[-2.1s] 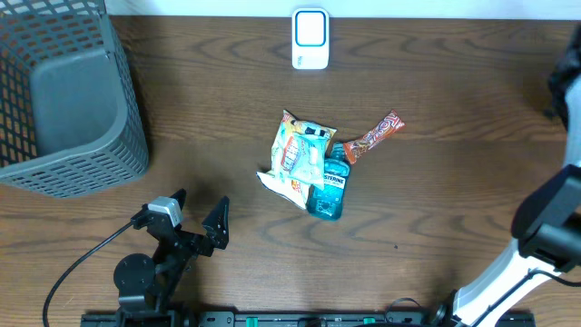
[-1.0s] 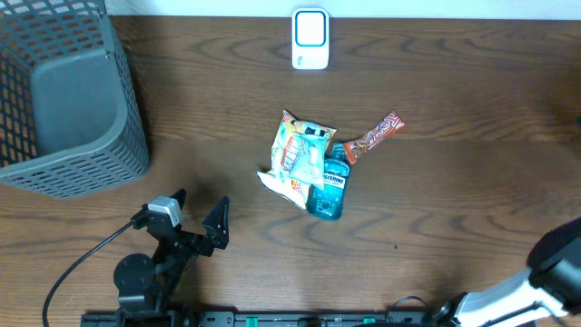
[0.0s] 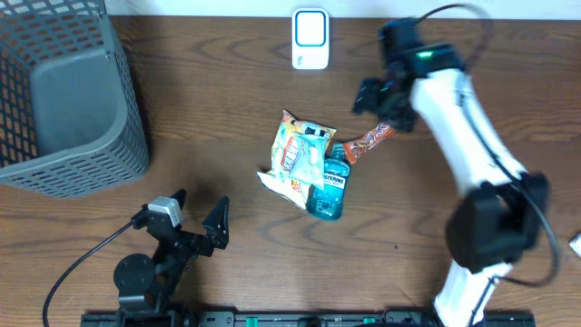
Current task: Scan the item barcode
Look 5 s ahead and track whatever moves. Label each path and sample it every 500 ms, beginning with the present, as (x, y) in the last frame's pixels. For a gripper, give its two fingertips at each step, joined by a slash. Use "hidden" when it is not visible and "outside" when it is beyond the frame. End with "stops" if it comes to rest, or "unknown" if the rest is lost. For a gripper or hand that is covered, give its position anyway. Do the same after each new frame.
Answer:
red candy bar: (373, 137) (373, 137) (369, 140) (374, 145) (355, 142) (336, 139) (350, 152) (371, 165) stops
robot's right gripper: (357, 116)/(387, 128) (351, 134)/(376, 143) (359, 144)/(369, 147) (371, 153)/(371, 153) (357, 146)/(357, 146) (336, 131)/(336, 131) (357, 134)/(357, 134) (336, 144)/(347, 144) (360, 151)/(393, 147) (363, 178)/(389, 174) (365, 182)/(365, 182)

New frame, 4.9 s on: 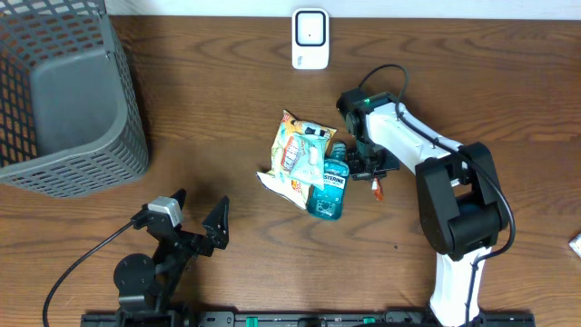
red candy bar: (373, 170) (357, 158) (344, 164) (332, 178) (324, 179) (325, 138) (331, 81) (330, 45) (317, 22) (330, 39) (397, 32)
robot's right gripper: (372, 180)/(372, 180) (360, 167)/(360, 167) (338, 195)/(338, 195) (329, 204)/(329, 204) (325, 214)/(325, 214) (325, 157)/(325, 157) (339, 99)/(339, 99) (349, 59)/(349, 59) (343, 24)/(343, 24) (339, 37)/(339, 37) (389, 21)/(389, 21)

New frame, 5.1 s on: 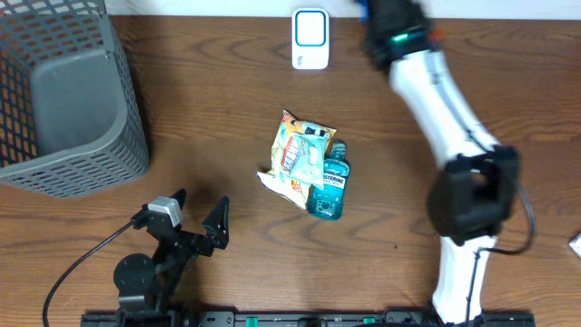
red candy bar: (413, 29) (509, 101) (558, 149) hidden hidden (566, 162) stops
light teal wipes packet: (306, 159) (306, 159) (306, 159) (306, 159) (306, 159) (306, 159) (306, 161) (305, 157) (305, 156) (279, 141) (268, 139)
robot's right gripper: (426, 21)/(426, 21) (537, 103)/(537, 103) (559, 164)/outside (551, 92)/outside (369, 86)/(413, 103) (285, 149)/(326, 145) (308, 154)/(323, 152) (316, 153)/(319, 153) (294, 159)/(297, 159) (262, 142)/(263, 143) (248, 139)/(250, 142)

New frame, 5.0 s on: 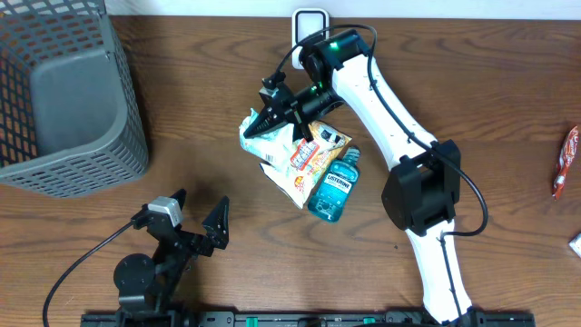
light teal wipes packet: (268, 139) (268, 139) (271, 144) (300, 171) (317, 176) (334, 181) (349, 183) (355, 163) (352, 136) (336, 76) (322, 36)
robot's right gripper: (248, 139)/(250, 142) (248, 139)/(250, 142) (252, 144)/(254, 146) (287, 172)/(288, 174) (295, 181)/(297, 183) (314, 173)/(316, 175) (330, 173)/(333, 173) (352, 145)/(356, 146) (343, 132)/(346, 132) (323, 62)/(326, 61) (319, 17)/(322, 15)

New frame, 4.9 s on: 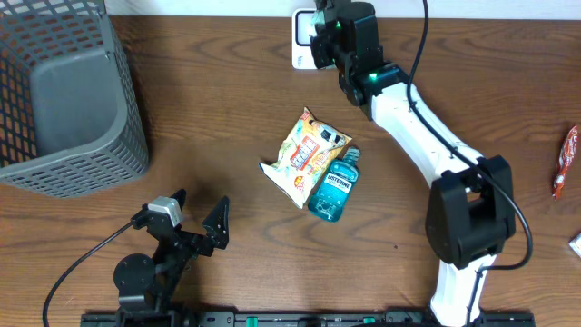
red candy bar: (566, 162) (566, 162) (566, 162) (566, 162) (566, 162) hidden hidden hidden (573, 188) (573, 188) hidden
light teal wipes packet: (322, 36) hidden hidden hidden (510, 111) (545, 149) (531, 137) (526, 132) stops
robot's right gripper: (319, 23)/(323, 22) (307, 2)/(310, 1) (312, 13)/(315, 12) (356, 19)/(359, 18) (516, 85)/(520, 86) (569, 158)/(572, 159) (559, 86)/outside (480, 16)/(529, 44) (431, 65)/(441, 67) (485, 117)/(485, 117) (538, 134)/(538, 134)

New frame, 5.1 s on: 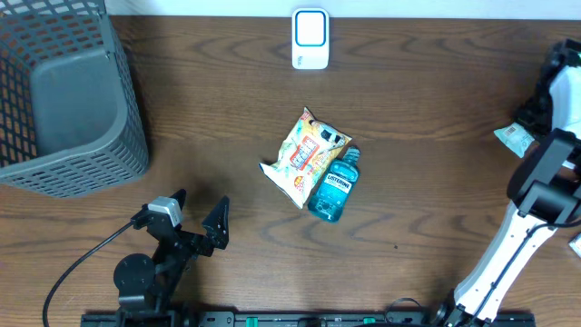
colourful snack bag: (305, 157) (305, 157) (305, 157) (305, 157) (305, 157) (305, 157) (305, 157) (305, 157) (313, 160) (295, 156) (284, 154)
robot's right gripper: (541, 138)/(541, 138) (529, 131)/(529, 131) (524, 103)/(524, 103) (536, 146)/(536, 146) (564, 123)/(564, 123) (402, 76)/(429, 92) (289, 114)/(332, 120) (262, 147)/(300, 148) (304, 161)/(304, 161) (281, 157)/(282, 157) (270, 144)/(270, 144)

